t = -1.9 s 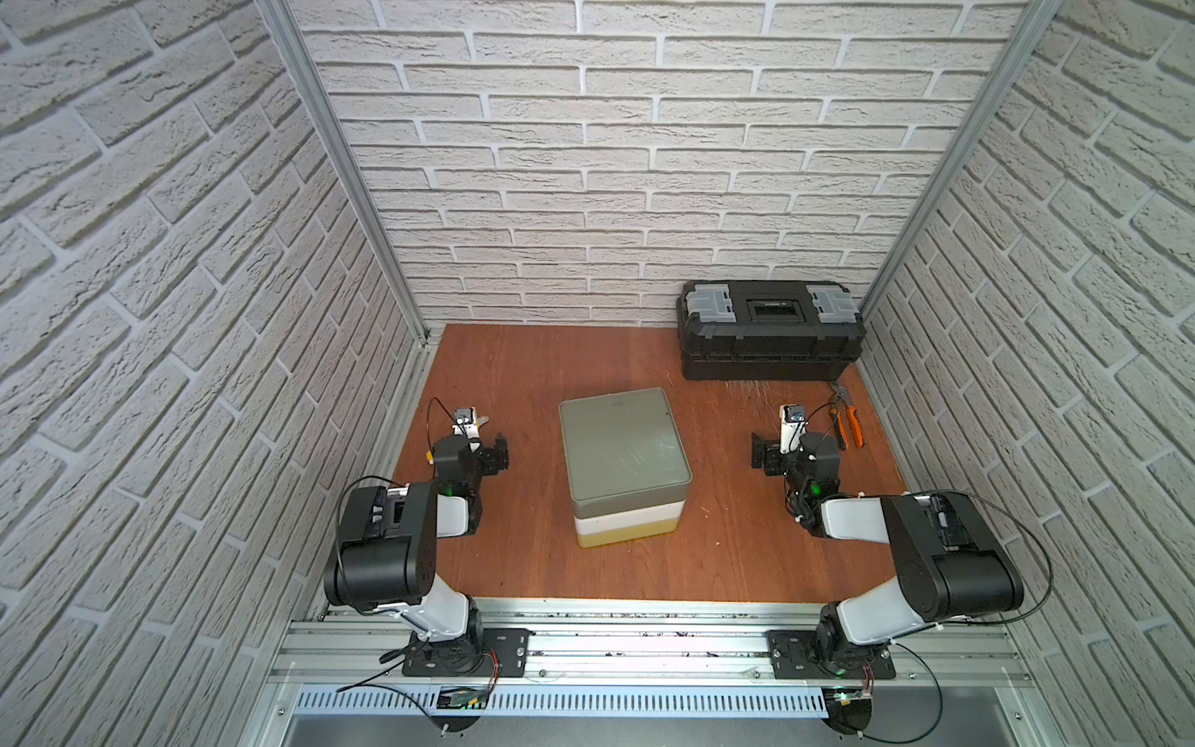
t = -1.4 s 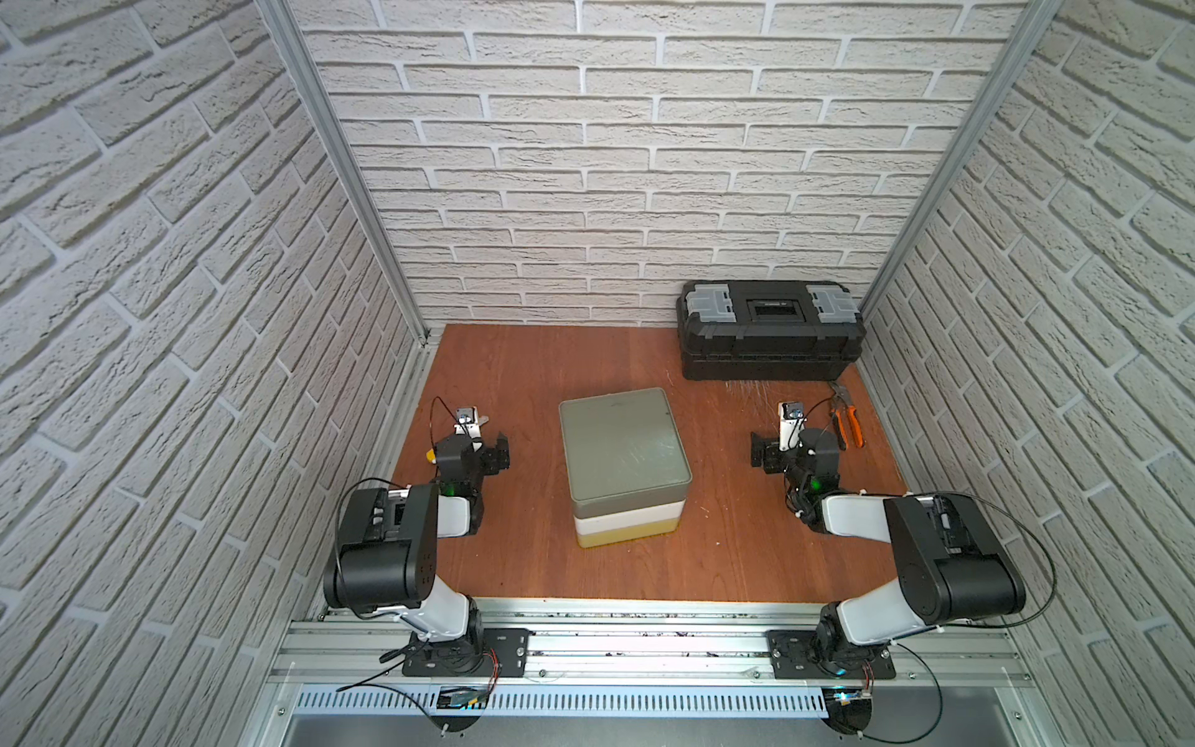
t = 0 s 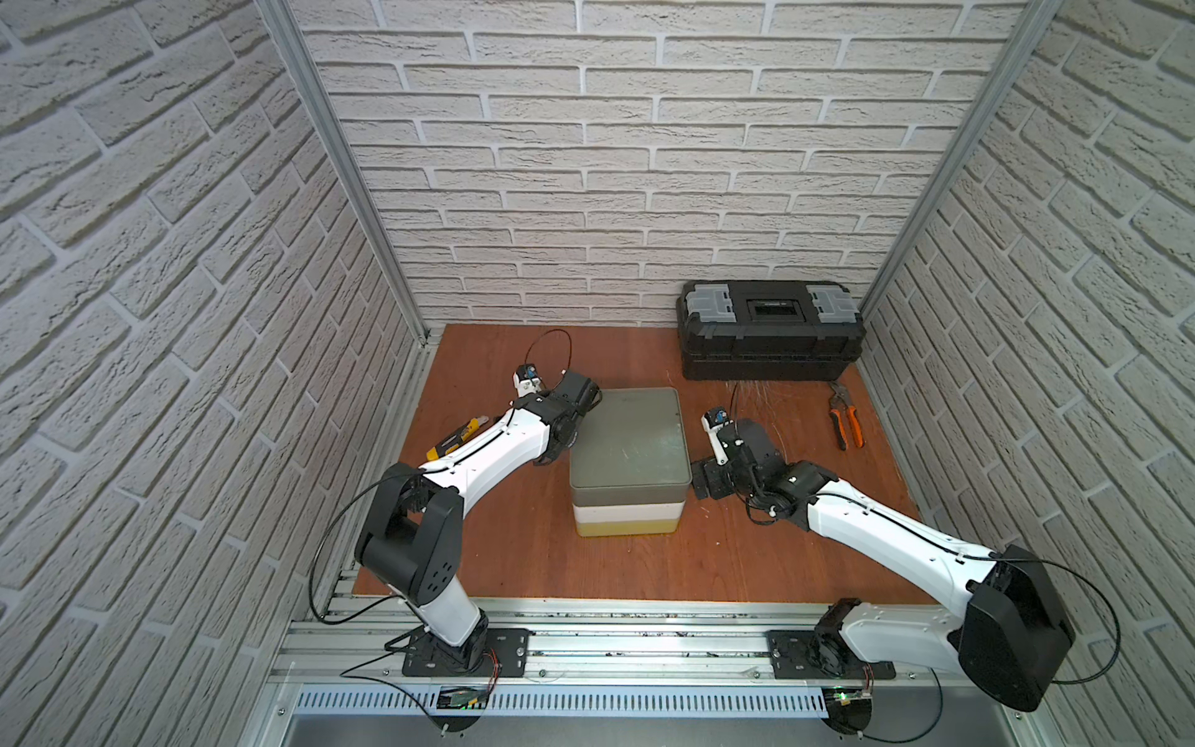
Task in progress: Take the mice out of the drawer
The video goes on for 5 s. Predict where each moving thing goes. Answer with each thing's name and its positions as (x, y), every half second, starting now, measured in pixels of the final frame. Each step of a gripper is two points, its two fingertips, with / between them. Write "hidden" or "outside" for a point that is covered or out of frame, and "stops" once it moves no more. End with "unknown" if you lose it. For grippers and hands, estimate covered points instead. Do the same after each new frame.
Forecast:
grey, white and yellow drawer cabinet: (629, 459) (606, 456) (592, 454) (590, 454) (590, 454) (597, 445) (601, 446) (576, 454) (575, 456) (566, 451) (557, 447)
robot's left gripper: (499, 430)/(543, 418) (532, 386)/(570, 370) (484, 363)/(523, 343) (421, 460)/(471, 429) (456, 502)/(512, 485) (471, 489)/(523, 478) (477, 447)/(524, 437) (531, 370)/(571, 362) (584, 360)/(620, 350) (445, 348)/(485, 325) (427, 452)/(469, 418)
robot's right gripper: (687, 470)/(730, 455) (663, 482)/(703, 465) (669, 479)/(712, 459) (672, 384)/(715, 371) (630, 381)/(663, 368) (635, 411)/(664, 399) (625, 457)/(651, 438) (602, 527)/(619, 499) (590, 529)/(606, 504) (590, 538)/(602, 510) (559, 545)/(564, 520)

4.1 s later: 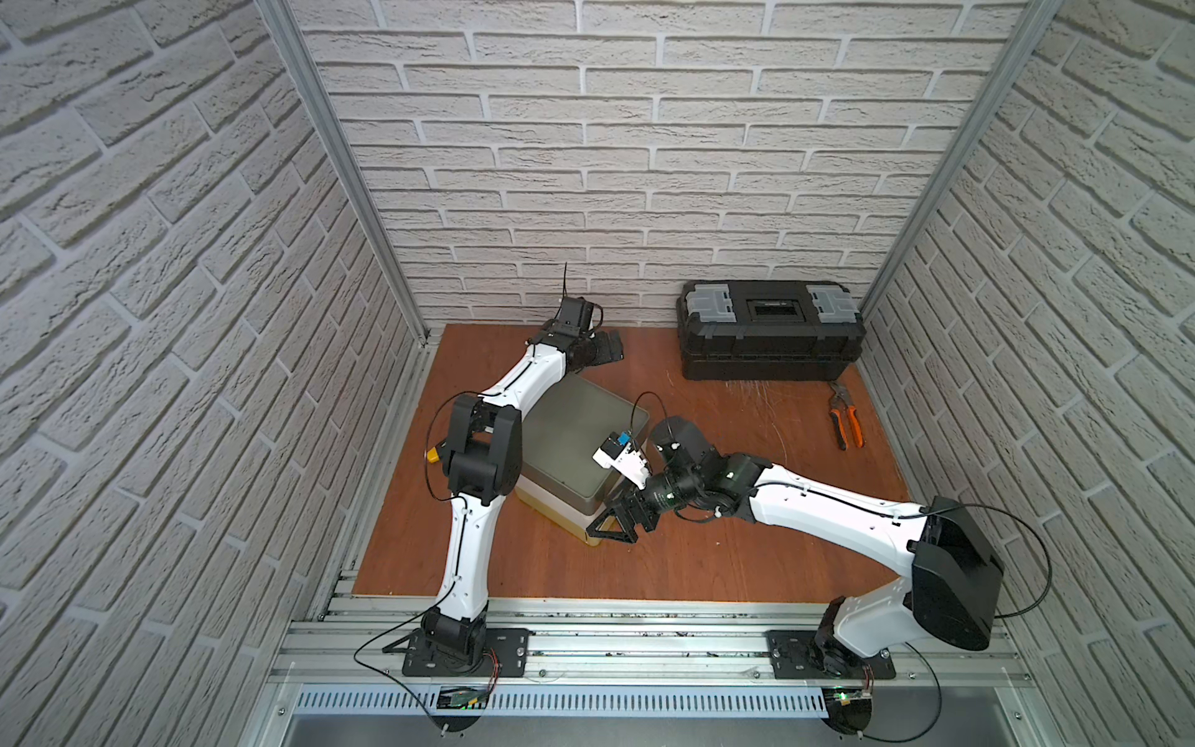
grey, white and yellow drawer cabinet: (575, 456) (563, 450) (556, 446) (556, 444) (560, 443) (598, 432) (644, 421) (638, 424) stops
grey drawer with white knob: hidden hidden (558, 435) (560, 435) (563, 433) (602, 422) (648, 411) (642, 415) stops
robot's left gripper: (585, 355)/(621, 346) (424, 357)/(467, 331) (426, 463)/(467, 427) (412, 499)/(449, 458) (423, 476)/(461, 441) (482, 454)/(521, 431) (538, 454)/(581, 435) (483, 402)/(535, 382) (533, 356)/(579, 360) (554, 343)/(598, 354) (559, 355)/(601, 368)
robot's right gripper: (589, 530)/(605, 504) (586, 544)/(596, 515) (560, 542)/(562, 515) (631, 435)/(642, 411) (595, 392)/(607, 385) (621, 396)/(636, 389) (642, 366)/(654, 359) (616, 363)/(627, 356) (701, 343)/(740, 335) (704, 445)/(721, 442) (685, 448)/(691, 446)

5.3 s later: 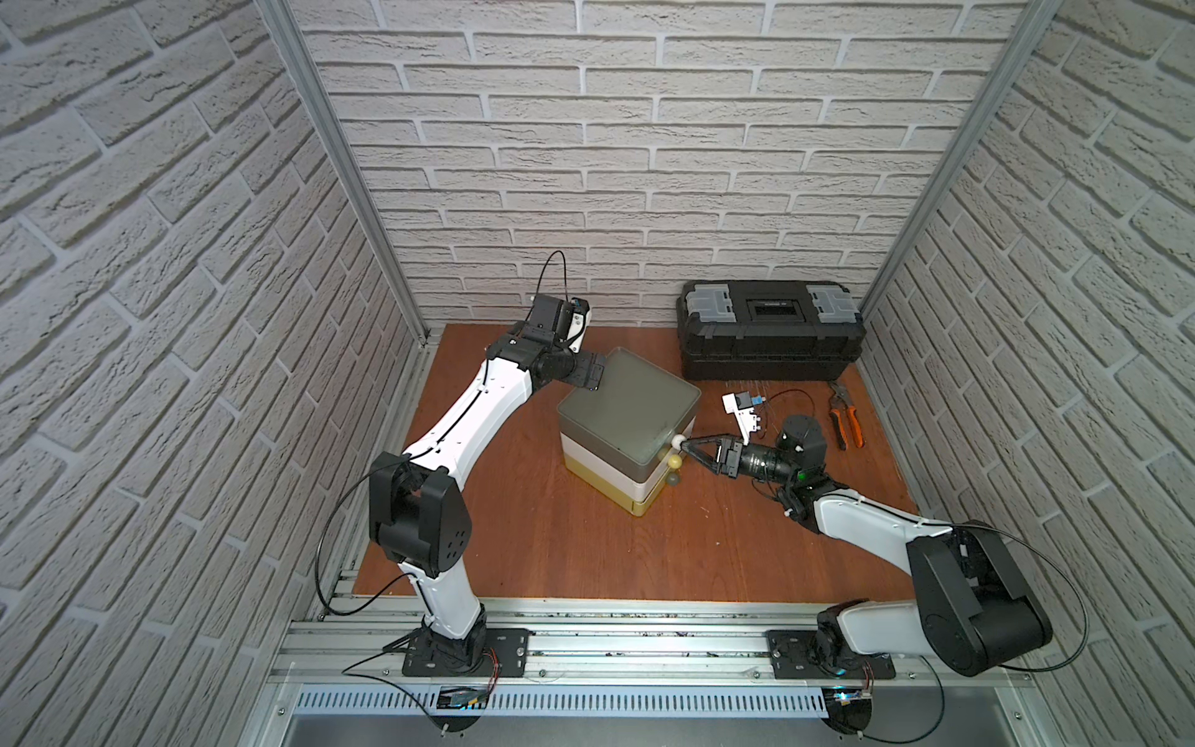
grey, white and yellow drawer cabinet: (629, 428) (629, 428) (628, 428) (621, 426) (608, 419) (592, 409) (578, 403) stops
grey drawer with white knob: (633, 418) (633, 418) (637, 420) (654, 430) (663, 437) (646, 420) (635, 412) stops
black computer mouse: hidden hidden hidden (661, 464) (667, 472) (655, 454) (644, 446) stops
grey computer mouse: hidden hidden hidden (666, 426) (670, 431) (654, 416) (643, 409) stops
robot's left gripper: (558, 358)/(601, 370) (560, 357)/(602, 369) (558, 356)/(601, 367) (550, 352)/(593, 364) (538, 344)/(582, 357) (514, 340)/(558, 352) (498, 334)/(543, 347) (527, 326)/(569, 351) (617, 358)/(643, 396) (651, 388)/(663, 418) (649, 395)/(659, 426)
robot's right gripper: (681, 447)/(686, 444) (675, 444)/(678, 443) (674, 444)/(676, 443) (696, 467)/(700, 466) (703, 476)/(708, 475) (689, 454)/(694, 452) (677, 442)/(681, 440) stops

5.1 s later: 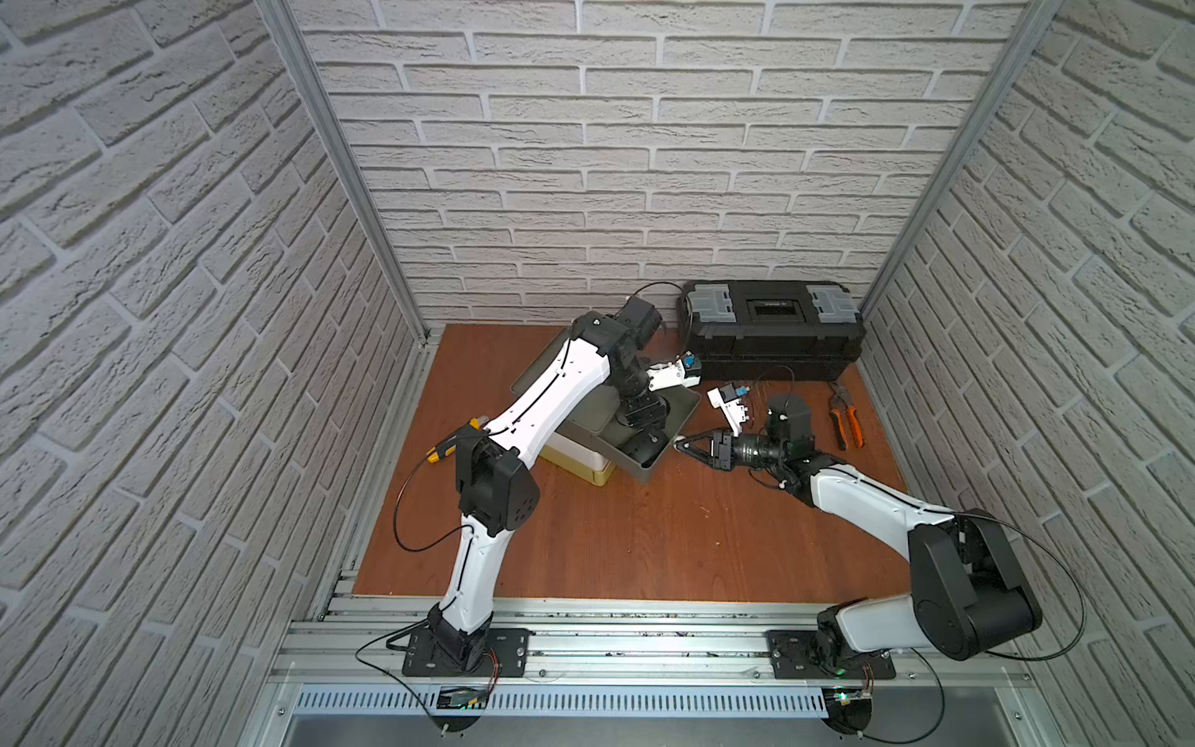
robot's left gripper: (651, 395)/(660, 427) (656, 389)/(665, 421) (651, 391)/(656, 427) (652, 397)/(655, 422) (643, 400)/(646, 419) (640, 400)/(644, 429) (633, 416)/(642, 448) (636, 431)/(648, 463) (646, 425)/(656, 454) (647, 424)/(657, 448) (637, 408)/(646, 433)

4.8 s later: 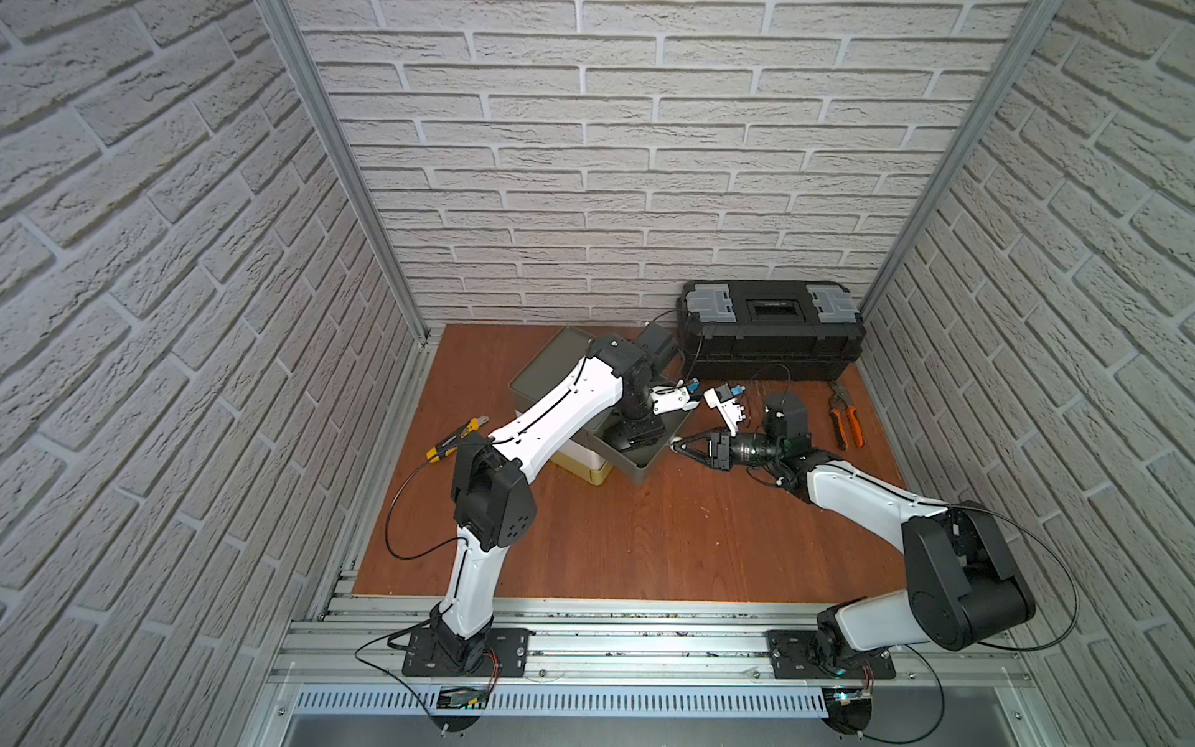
black computer mouse: (627, 437) (624, 436) (622, 435) (622, 435) (622, 435) (623, 436) (628, 439) (631, 441) (629, 435) hidden (584, 519)
robot's left gripper: (641, 417)/(650, 442) (635, 394)/(644, 419) (637, 396)/(644, 420) (629, 417)/(637, 448) (626, 421)/(636, 451) (632, 425)/(635, 433) (628, 420)/(639, 449) (625, 429)/(636, 456) (624, 427)/(636, 453) (632, 399)/(644, 431) (588, 468)/(603, 502)

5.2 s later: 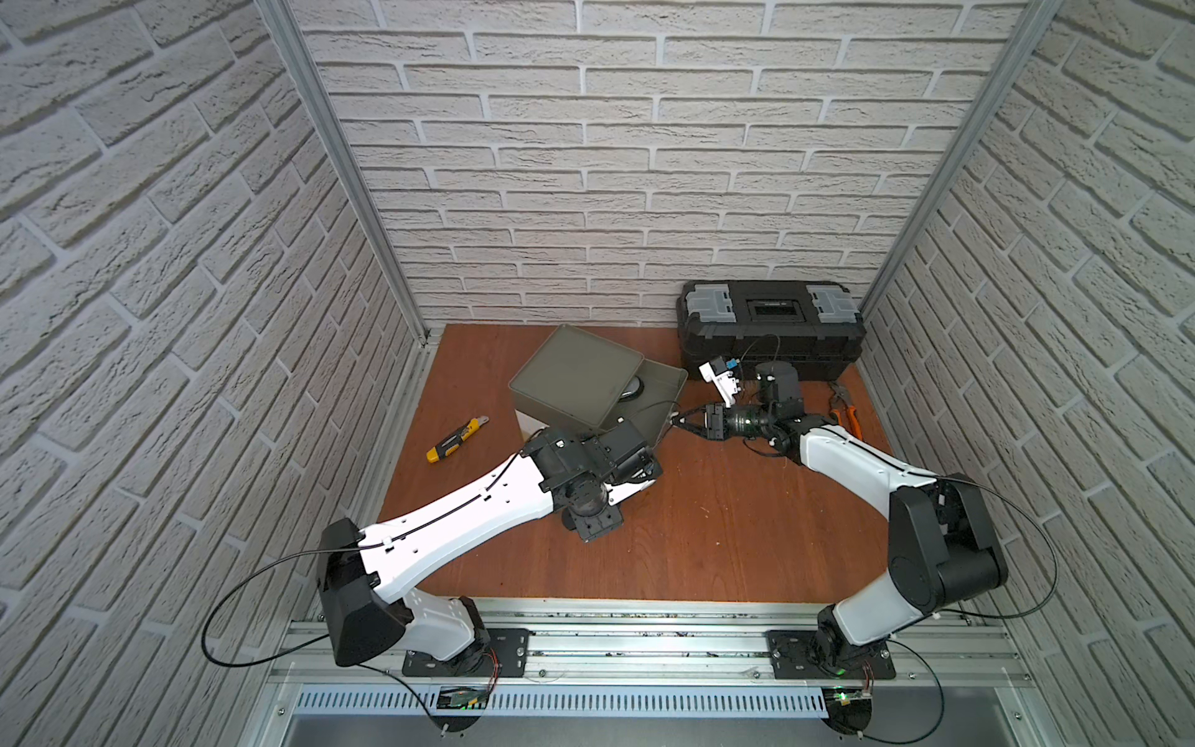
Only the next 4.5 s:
black computer mouse: (584, 519) (618, 526) (647, 533) (666, 548) (668, 563) stops
robot's left gripper: (588, 492)/(602, 524) (618, 507)/(632, 534) (649, 509)/(663, 537) (646, 511)/(668, 555) (634, 442)/(662, 493) (520, 360)/(569, 379) (507, 337)/(554, 346) (507, 341)/(552, 349) (495, 340)/(540, 347) (495, 346)/(541, 353)
robot's right gripper: (675, 420)/(679, 419) (697, 397)/(715, 399) (735, 421)/(764, 427) (730, 421)/(757, 427) (725, 414)/(752, 419) (657, 369)/(677, 361) (632, 383)/(647, 375) (651, 394)/(668, 386) (672, 390)/(690, 380) (688, 366)/(689, 365)

